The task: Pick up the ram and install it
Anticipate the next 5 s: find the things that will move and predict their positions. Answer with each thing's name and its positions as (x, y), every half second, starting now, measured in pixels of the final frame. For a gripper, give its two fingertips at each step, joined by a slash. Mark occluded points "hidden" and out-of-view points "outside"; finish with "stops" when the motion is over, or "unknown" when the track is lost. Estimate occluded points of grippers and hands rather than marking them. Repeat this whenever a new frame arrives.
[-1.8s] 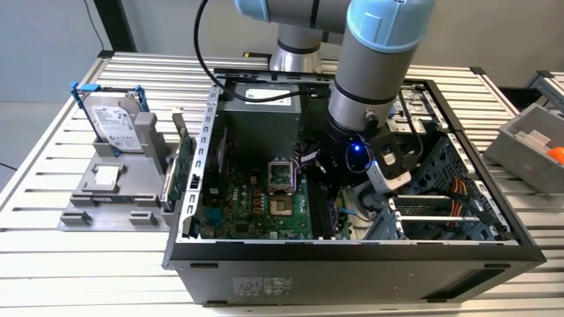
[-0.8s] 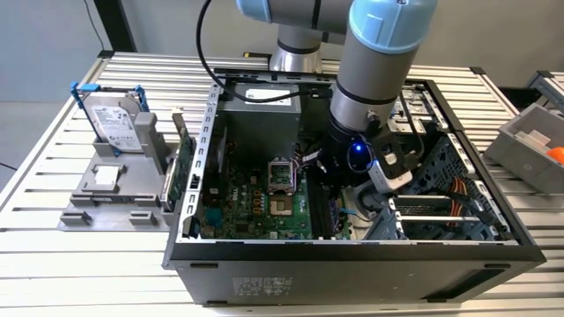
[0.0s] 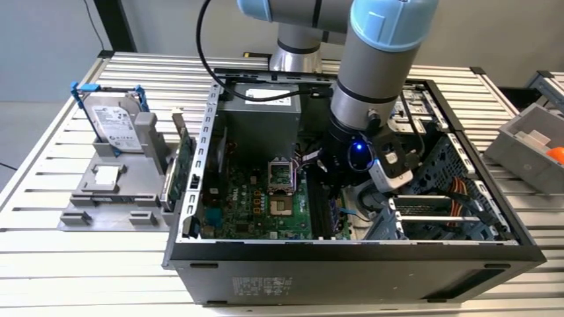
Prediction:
gripper: (331, 195)/(331, 195) (330, 196)/(330, 196) (330, 196)/(330, 196) (330, 196)/(330, 196) (329, 198)/(329, 198) (329, 198)/(329, 198) (329, 198)/(329, 198) (329, 198)/(329, 198) (330, 199)/(330, 199) (330, 201)/(330, 201) (354, 197)/(307, 196)

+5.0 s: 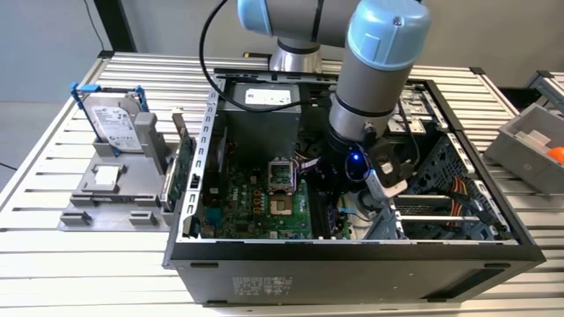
gripper: (354, 197)/(307, 196) (357, 193)/(309, 192) (358, 191)/(309, 189) (358, 192)/(309, 190) (358, 192)/(309, 190) (361, 186)/(311, 184) (335, 186)/(335, 186) stops

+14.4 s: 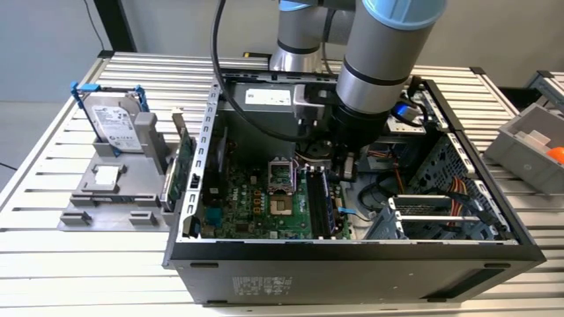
gripper: (333, 180)/(333, 180) (333, 180)/(333, 180) (333, 180)/(333, 180) (332, 183)/(332, 183) (331, 186)/(331, 186) (329, 188)/(329, 188) (330, 186)/(330, 186) (333, 178)/(333, 178) (336, 170)/(336, 170) stops

